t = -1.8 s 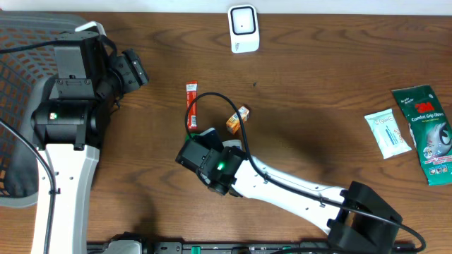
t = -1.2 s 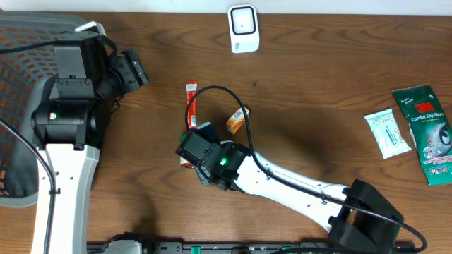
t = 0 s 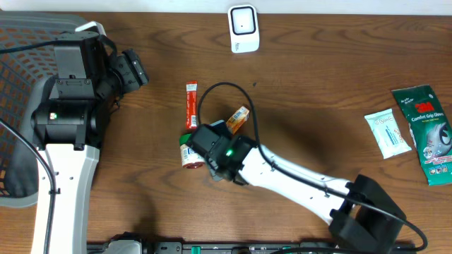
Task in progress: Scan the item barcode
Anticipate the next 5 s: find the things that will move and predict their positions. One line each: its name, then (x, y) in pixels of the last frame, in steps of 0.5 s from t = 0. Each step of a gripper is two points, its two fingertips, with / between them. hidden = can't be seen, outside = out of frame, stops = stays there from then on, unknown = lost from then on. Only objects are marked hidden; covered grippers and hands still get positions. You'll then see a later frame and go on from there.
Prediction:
round white tub with blue label: (225, 159) (227, 162) (227, 155) (230, 162) hidden (233, 161) (237, 159) (235, 159) (231, 160) (227, 161) (228, 158)
robot's right gripper: (217, 165)/(237, 156) (202, 153)/(222, 144) (195, 169)/(214, 159) (206, 160)/(225, 152) (216, 167)/(235, 158) (220, 162)/(246, 152) (216, 158)/(249, 151) (226, 150)/(259, 145) (223, 148)/(256, 143) (214, 150)/(247, 145) (210, 150)/(242, 145)

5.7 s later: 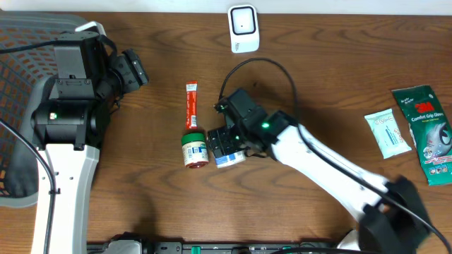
round white tub with blue label: (228, 154) (227, 169) stops
robot's right gripper: (210, 145)/(234, 137) (219, 146)/(247, 136) (222, 143)/(240, 135) (232, 154)/(232, 154) (233, 160)/(233, 160) (226, 160)/(226, 160) (230, 156)/(230, 156) (233, 162)/(233, 162) (232, 155)/(232, 155) (241, 168)/(241, 168) (230, 153)/(230, 153)

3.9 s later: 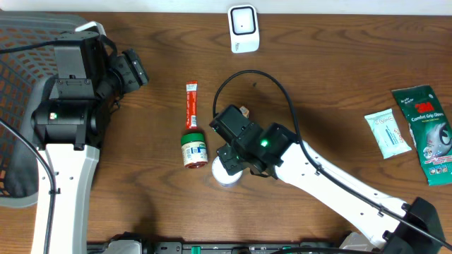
round white tub with blue label: (227, 170) (227, 171) (227, 172) (227, 173) (227, 172) (226, 171) (225, 171) (226, 170) (226, 169) (230, 162) (235, 151)
robot's right gripper: (232, 155)/(232, 155) (241, 168)/(241, 168) (231, 154)/(231, 154) (230, 159)/(230, 159) (236, 160)/(236, 160) (241, 168)/(241, 168) (223, 166)/(250, 152) (203, 189)/(230, 169) (192, 202)/(197, 196) (224, 191)/(226, 189) (247, 172)/(252, 169)

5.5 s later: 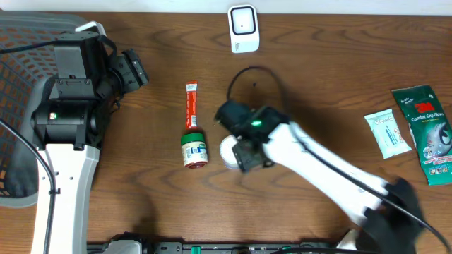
round white tub with blue label: (234, 152) (234, 152) (234, 152) (234, 152) (233, 148) (232, 144) (231, 141) (232, 141) (239, 146) (244, 150) (244, 150)
robot's right gripper: (249, 162)/(273, 151) (232, 141)/(270, 140) (217, 155)/(251, 153) (222, 158)/(252, 151) (240, 168)/(267, 154) (229, 152)/(257, 130) (221, 130)/(242, 99) (218, 150)/(225, 119) (232, 154)/(239, 130) (233, 158)/(251, 137) (234, 163)/(253, 138)

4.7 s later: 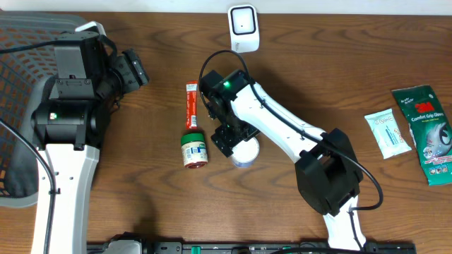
robot's right gripper: (229, 155)/(252, 137) (235, 163)/(248, 135) (239, 167)/(249, 139) (239, 164)/(255, 139) (228, 157)/(256, 142) (230, 136)/(260, 122) (239, 144)/(253, 117) (236, 166)/(239, 134) (236, 160)/(244, 128) (241, 169)/(248, 135) (237, 163)/(242, 129)

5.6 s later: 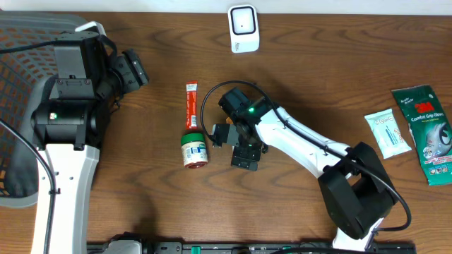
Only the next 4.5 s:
round white tub with blue label: hidden (246, 149) (242, 119) hidden hidden hidden hidden (239, 6) (241, 5) (246, 4)
robot's right gripper: (242, 167)/(247, 138) (242, 163)/(247, 140) (231, 125)/(251, 107) (216, 77)/(242, 66) (226, 14)/(255, 10) outside outside (230, 4)/(253, 6) (231, 3)/(253, 5) outside/(259, 0)

